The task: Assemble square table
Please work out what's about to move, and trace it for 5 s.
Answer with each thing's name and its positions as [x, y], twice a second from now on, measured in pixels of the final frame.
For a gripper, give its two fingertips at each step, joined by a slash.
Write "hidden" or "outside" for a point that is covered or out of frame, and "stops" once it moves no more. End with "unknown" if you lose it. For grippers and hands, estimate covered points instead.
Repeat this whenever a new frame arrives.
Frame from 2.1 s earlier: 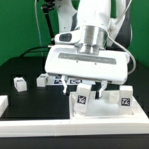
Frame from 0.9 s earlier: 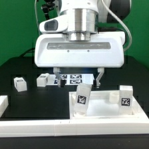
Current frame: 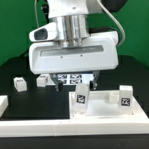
white table leg: [81, 99] [77, 99] [80, 99] [82, 99] [83, 100] [83, 100] [82, 100] [81, 100] [79, 100] [80, 101] [81, 101]
gripper: [62, 90]/[89, 89] [67, 90]/[84, 89] [71, 90]/[82, 91] [79, 89]/[83, 92] [78, 89]/[83, 94] [72, 90]/[92, 94] [69, 92]/[95, 92] [75, 92]/[87, 93] [76, 91]/[83, 94] [82, 92]/[82, 96] [78, 91]/[92, 97]

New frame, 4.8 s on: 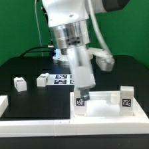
gripper: [82, 91]/[85, 98] [75, 92]/[94, 97] [63, 96]/[90, 96] [69, 96]/[85, 97] [73, 95]/[80, 98] [79, 94]/[80, 99] [73, 94]/[88, 101] [66, 97]/[92, 99] [68, 98]/[90, 99] [74, 98]/[84, 99] [78, 98]/[79, 101]

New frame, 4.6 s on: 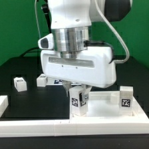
gripper: [73, 98]/[83, 100] [79, 97]/[79, 101] [77, 97]/[83, 104] [70, 98]/[89, 102] [68, 100]/[93, 100] [74, 100]/[85, 101] [78, 97]/[81, 102] [79, 98]/[81, 102] [74, 98]/[92, 103] [64, 101]/[91, 100] [70, 101]/[85, 101]

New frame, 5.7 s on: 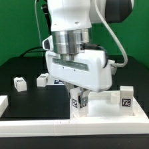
gripper: [74, 99]/[81, 102] [78, 99]/[79, 103] [80, 98]/[76, 103] [82, 97]/[75, 105] [84, 85]/[79, 93] [84, 85]/[82, 93] [94, 81]/[95, 89] [99, 83]/[101, 92] [96, 82]/[98, 89] [91, 90]/[92, 97] [92, 95]/[94, 102]

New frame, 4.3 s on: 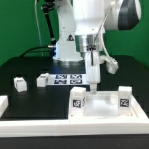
white table leg: [78, 102] [78, 102] [78, 102] [79, 103] [78, 100] [74, 92] [85, 91] [98, 93] [101, 92] [103, 85] [101, 82]
white table leg: [125, 102] [125, 102] [125, 102] [125, 101] [124, 98] [114, 90] [112, 85] [112, 82] [105, 80] [91, 78] [77, 78]
white square tabletop: [102, 108] [102, 108] [102, 108] [102, 108] [101, 106] [89, 100] [86, 98] [86, 98] [83, 98] [79, 95] [76, 95]
gripper: [92, 87]/[94, 93] [92, 95]/[94, 102] [93, 97]/[93, 100] [93, 98]/[93, 99] [93, 98]/[93, 99] [71, 92]/[71, 92] [66, 92]/[67, 93] [63, 93]/[65, 93] [58, 97]/[60, 97] [55, 98]/[57, 98] [54, 99]/[55, 99]

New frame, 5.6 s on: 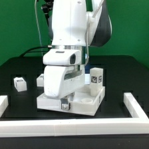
white table leg: [96, 81] [96, 84] [99, 85] [110, 86] [116, 87] stops
white table leg: [64, 79] [62, 83] [62, 86] [72, 87] [78, 87] stops
white square tabletop: [72, 98] [80, 101] [87, 104] [97, 105] [103, 106] [102, 106] stops
gripper: [66, 109]/[67, 109] [87, 115]/[87, 114] [90, 115]/[89, 114] [106, 118]/[105, 117] [107, 118]/[107, 116] [107, 118]/[105, 111] [107, 118]/[105, 110] [94, 86]/[92, 82] [84, 75]/[88, 73] [63, 70]/[77, 68] [49, 68]/[69, 68]

